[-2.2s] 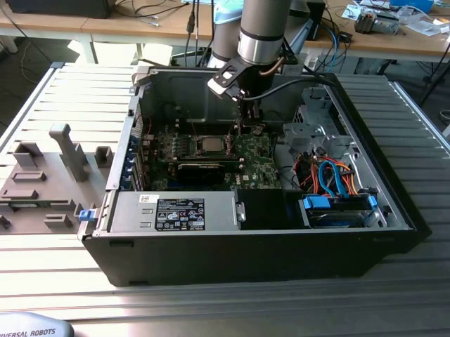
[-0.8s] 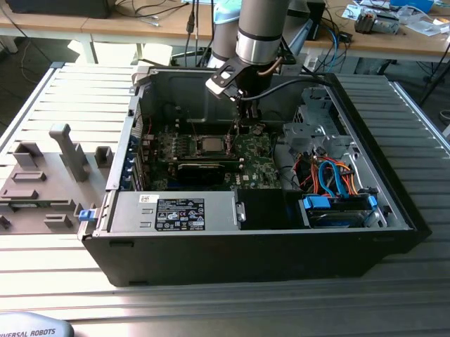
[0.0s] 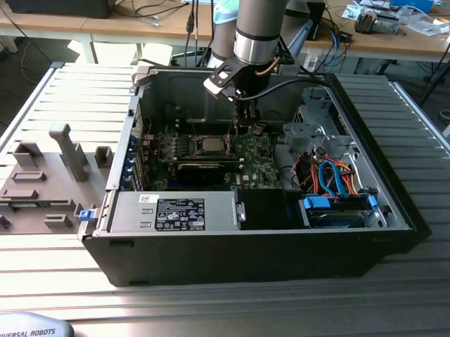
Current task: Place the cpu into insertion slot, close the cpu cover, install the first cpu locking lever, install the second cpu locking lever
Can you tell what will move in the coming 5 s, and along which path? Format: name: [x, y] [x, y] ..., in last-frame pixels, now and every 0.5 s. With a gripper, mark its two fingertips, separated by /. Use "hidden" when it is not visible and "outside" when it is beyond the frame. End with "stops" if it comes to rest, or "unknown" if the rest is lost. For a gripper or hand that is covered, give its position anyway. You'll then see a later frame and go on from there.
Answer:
metal CPU socket cover: [231, 138] [231, 137] [230, 137] [229, 137] [229, 137] [223, 139] [217, 142] [213, 144] stops
gripper: [242, 133]/[242, 133] [241, 133]/[240, 133] [239, 133]/[239, 133] [237, 133]/[237, 133] [236, 133]/[236, 133] [234, 133]/[234, 133] [233, 133]/[233, 133] [232, 134]/[232, 133] stops

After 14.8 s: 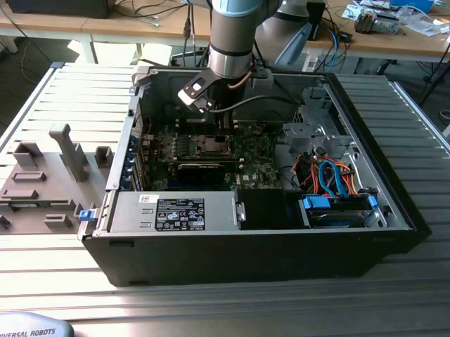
gripper: [220, 142]/[220, 142] [220, 142]/[220, 142] [220, 143]/[220, 143] [217, 143]/[217, 143] [213, 143]/[213, 143] [210, 144]/[210, 143] [208, 144]/[208, 144] [206, 144]/[206, 144] stops

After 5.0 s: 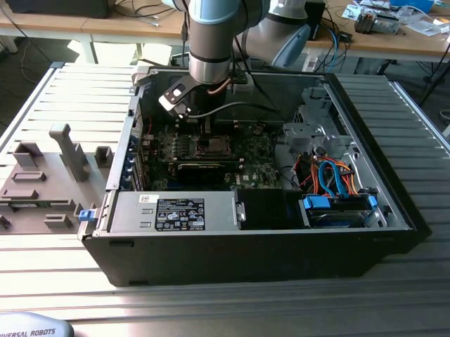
gripper: [204, 147]/[204, 147] [208, 145]/[208, 145] [211, 139]/[211, 138] [211, 136]/[211, 136] [212, 136]/[212, 135] [212, 133]/[212, 133] [213, 129]/[213, 129] stops

